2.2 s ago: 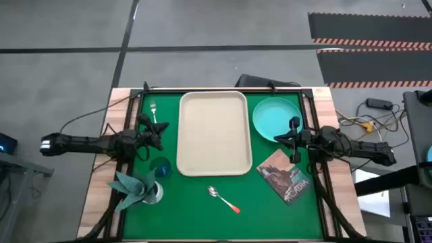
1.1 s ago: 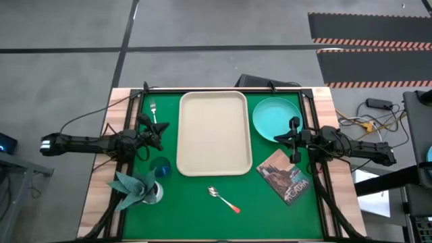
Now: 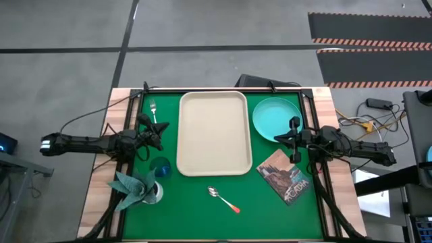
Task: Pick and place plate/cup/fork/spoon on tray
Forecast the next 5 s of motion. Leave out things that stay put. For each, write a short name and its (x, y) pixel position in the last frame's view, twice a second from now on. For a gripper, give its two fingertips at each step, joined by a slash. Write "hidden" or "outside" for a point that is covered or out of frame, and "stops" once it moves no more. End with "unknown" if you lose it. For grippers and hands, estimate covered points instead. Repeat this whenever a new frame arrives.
robot's left gripper: (170, 124)/(170, 124) (170, 124)/(170, 124) (173, 129)/(173, 129) (178, 143)/(178, 143) (155, 125)/(155, 125) (147, 122)/(147, 122) (150, 121)/(150, 121) (177, 118)/(177, 118) (182, 130)/(182, 130) (160, 156)/(160, 156) (159, 167)/(159, 167)
robot's right gripper: (275, 139)/(275, 139) (276, 139)/(276, 139) (291, 126)/(291, 126) (302, 118)/(302, 118) (302, 118)/(302, 118) (301, 117)/(301, 117) (298, 117)/(298, 117) (294, 118)/(294, 118) stops

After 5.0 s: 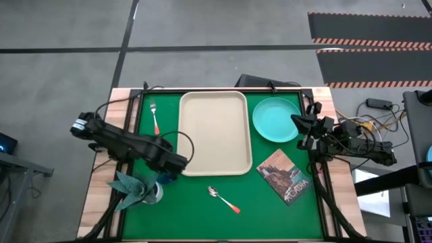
blue translucent cup: (165, 173) (165, 173) (165, 173) (165, 173) (165, 173) (165, 173) (166, 173) (166, 173) (166, 173) (169, 171) (176, 168)
robot's left gripper: (159, 167)/(159, 167) (159, 166)/(161, 167) (157, 162)/(162, 166) (162, 160)/(166, 163) (161, 160)/(165, 164) (163, 160)/(165, 165) (166, 160)/(167, 165) (164, 161)/(165, 166) (164, 164)/(164, 164) (165, 162)/(165, 163) (171, 160)/(171, 160)

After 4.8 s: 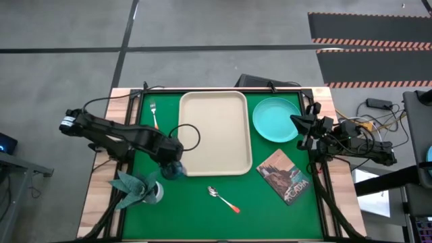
blue translucent cup: (173, 169) (181, 165) (188, 143) (198, 122) (199, 111) (191, 99) stops
robot's left gripper: (169, 161)/(169, 161) (175, 156)/(175, 156) (181, 136)/(181, 136) (190, 115)/(190, 115) (193, 104)/(193, 104) (182, 94)/(182, 94) (182, 94)/(182, 94) (184, 97)/(184, 97) stops

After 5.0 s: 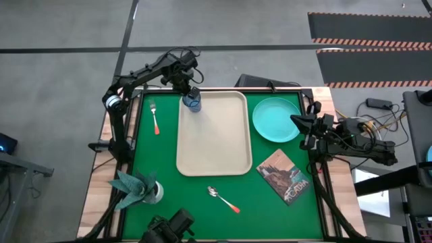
robot's left gripper: (185, 96)/(185, 96) (184, 98)/(184, 99) (184, 98)/(184, 99) (184, 98)/(184, 99) (184, 98)/(184, 99) (184, 98)/(184, 99) (183, 98)/(185, 99) (181, 94)/(185, 96) (178, 87)/(182, 89) (183, 91)/(187, 94) (180, 107)/(183, 110)

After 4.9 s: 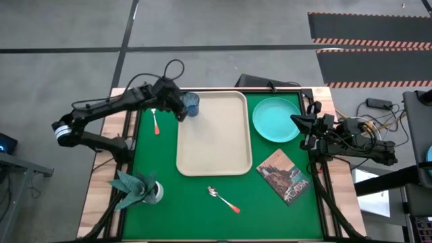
robot's left gripper: (182, 104)/(186, 108) (179, 109)/(181, 112) (183, 113)/(183, 114) (186, 112)/(186, 112) (187, 109)/(187, 109) (187, 111)/(187, 111) (178, 118)/(178, 118) (175, 116)/(175, 116) (173, 122)/(173, 122) (164, 119)/(164, 119) (158, 116)/(158, 116)

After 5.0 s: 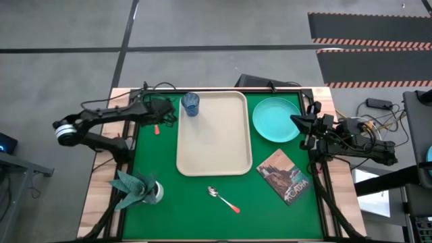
fork with orange handle: (155, 117) (155, 117) (155, 117) (155, 117) (155, 117) (155, 117) (155, 117) (155, 117) (155, 117) (154, 115) (155, 106)
robot's left gripper: (158, 116)/(158, 116) (157, 119)/(158, 119) (157, 116)/(157, 116) (158, 116)/(158, 116) (157, 116)/(158, 116) (153, 113)/(157, 113) (152, 113)/(156, 113) (151, 116)/(155, 116) (153, 116)/(155, 116) (153, 113)/(153, 113) (156, 100)/(156, 100)

